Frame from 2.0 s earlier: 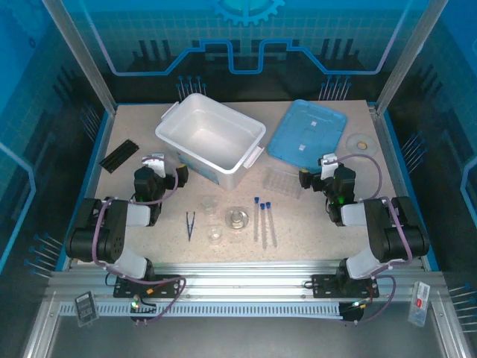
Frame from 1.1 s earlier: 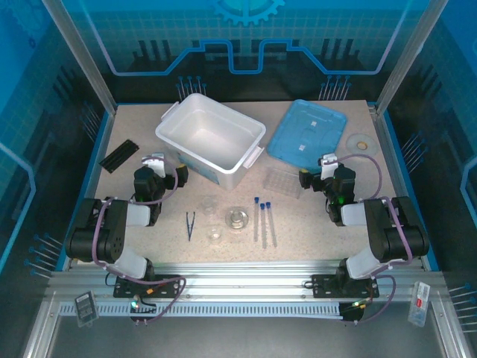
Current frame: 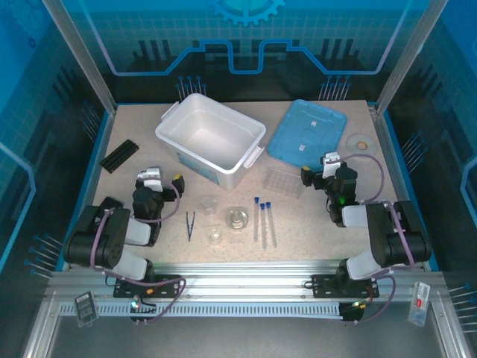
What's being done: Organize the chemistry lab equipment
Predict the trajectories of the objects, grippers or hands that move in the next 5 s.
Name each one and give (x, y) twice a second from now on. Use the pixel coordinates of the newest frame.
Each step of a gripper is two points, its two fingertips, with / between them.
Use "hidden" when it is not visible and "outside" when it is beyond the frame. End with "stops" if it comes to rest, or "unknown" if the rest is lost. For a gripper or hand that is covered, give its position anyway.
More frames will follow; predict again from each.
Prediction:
blue-capped test tube: (271, 225) (271, 225) (271, 225) (271, 225) (271, 225) (271, 225) (272, 225) (274, 224) (275, 224) (278, 222) (287, 201)
robot's left gripper: (152, 174)/(177, 174) (140, 173)/(168, 169) (139, 182)/(168, 175) (149, 190)/(175, 185) (188, 188)/(210, 190) (208, 198)/(226, 202) (211, 199)/(228, 204) (211, 198)/(228, 203) (214, 198)/(231, 203) (218, 199)/(236, 205) (231, 198)/(247, 203)
robot's right gripper: (307, 166)/(331, 162) (319, 160)/(346, 160) (334, 154)/(361, 164) (304, 171)/(333, 173) (278, 198)/(299, 193) (269, 218)/(284, 213) (267, 218)/(279, 214) (271, 219)/(280, 216) (272, 219)/(278, 217) (275, 216)/(277, 216) (286, 194)/(288, 194)

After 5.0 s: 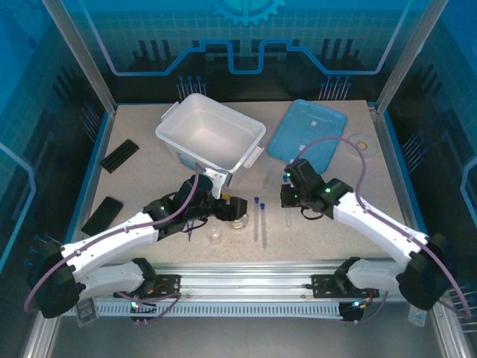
blue-capped test tube: (287, 201) (283, 184) (277, 179) (274, 178) (274, 178) (274, 179) (265, 175) (256, 173) (259, 179) (262, 185) (265, 189)
robot's left gripper: (230, 198)/(247, 203) (254, 199)/(266, 201) (265, 197)/(274, 198) (270, 196)/(276, 196) (271, 196)/(275, 196) (272, 196)/(274, 196) (261, 192)/(262, 193) (249, 190)/(251, 192) (256, 200)/(258, 203) stops
robot's right gripper: (286, 194)/(288, 194) (284, 176)/(286, 177) (276, 175)/(278, 175) (273, 173)/(274, 174) (273, 174)/(274, 175) (273, 174)/(276, 175) (278, 156)/(290, 160) (268, 165)/(278, 168) (267, 168)/(273, 171) (267, 172)/(272, 174) (269, 179)/(273, 180)

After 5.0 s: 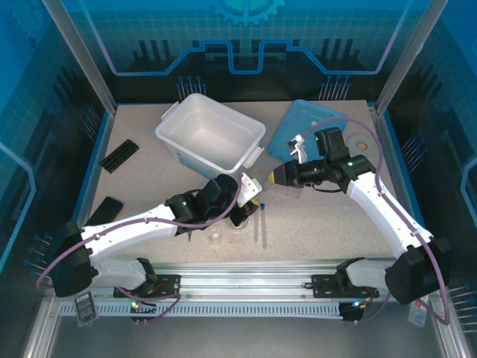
blue-capped test tube: (265, 189) (266, 190) (268, 184) (269, 174) (270, 167) (269, 166) (270, 166) (271, 167) (272, 169) stops
robot's left gripper: (255, 200)/(257, 203) (252, 197)/(258, 205) (239, 185)/(256, 202) (223, 181)/(246, 194) (213, 191)/(236, 201) (209, 196)/(233, 205) stops
robot's right gripper: (270, 179)/(273, 180) (271, 180)/(273, 180) (275, 171)/(277, 171) (274, 161)/(278, 160) (273, 157)/(277, 156) (273, 155)/(277, 154) (273, 154)/(277, 153) (273, 157)/(277, 156) (273, 158)/(277, 158) (272, 161)/(279, 160) (273, 158)/(283, 156)

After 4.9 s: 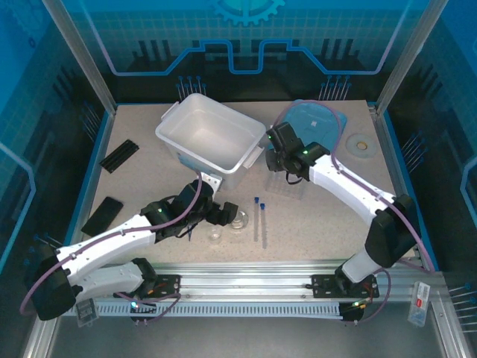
blue-capped test tube: (264, 226) (264, 226) (264, 226) (264, 226) (264, 226) (267, 226) (270, 221) (269, 210) (265, 197) (261, 186) (259, 184)
robot's left gripper: (209, 196)/(233, 206) (214, 198)/(237, 208) (219, 200)/(241, 209) (221, 201)/(242, 211) (221, 202)/(242, 211) (221, 202)/(242, 211) (221, 202)/(242, 211) (228, 202)/(249, 210) (243, 202)/(260, 208) (255, 202)/(267, 207) (260, 202)/(267, 204)
robot's right gripper: (272, 158)/(282, 157) (273, 178)/(281, 177) (264, 201)/(271, 200) (261, 209)/(267, 208) (261, 213)/(267, 212) (263, 214)/(268, 213) (265, 212)/(268, 212) (270, 193)/(272, 193) (267, 175)/(269, 175) (262, 173)/(264, 173) (261, 170)/(263, 170)

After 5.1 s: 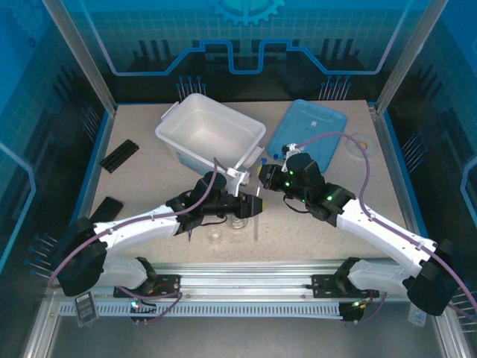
blue-capped test tube: (259, 183) (260, 185) (255, 184) (251, 185) (252, 189) (252, 189) (254, 189) (258, 187) (266, 184) (273, 182) (278, 180)
robot's left gripper: (261, 203)/(266, 204) (261, 205)/(263, 205) (252, 203)/(255, 204) (244, 205)/(246, 206) (245, 207)/(247, 209) (244, 205)/(246, 207) (243, 204)/(246, 207) (240, 198)/(251, 207) (236, 195)/(252, 206) (232, 193)/(248, 203) (229, 194)/(246, 204)
robot's right gripper: (261, 170)/(263, 170) (261, 171)/(265, 172) (262, 156)/(274, 159) (259, 166)/(270, 168) (258, 169)/(265, 171) (255, 174)/(260, 175) (256, 174)/(258, 175) (262, 173)/(264, 174) (277, 165)/(280, 165) (283, 160)/(287, 160) (281, 161)/(285, 160)

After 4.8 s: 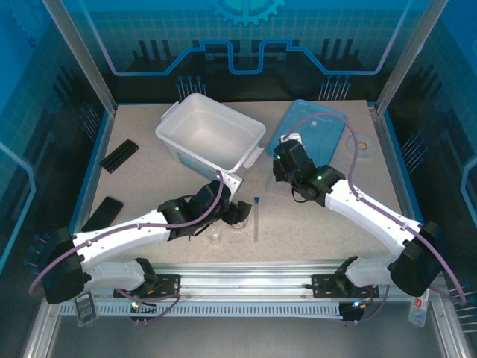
robot's left gripper: (230, 194)/(247, 204) (228, 194)/(245, 203) (227, 193)/(244, 203) (227, 193)/(244, 202) (226, 193)/(243, 202) (225, 192)/(242, 201) (217, 192)/(235, 199) (214, 196)/(231, 202) stops
robot's right gripper: (282, 161)/(286, 160) (280, 163)/(284, 162) (281, 163)/(284, 163) (279, 164)/(282, 164) (276, 166)/(284, 165) (278, 165)/(288, 164) (267, 181)/(275, 180) (255, 200)/(263, 198) (253, 208)/(261, 207) stops

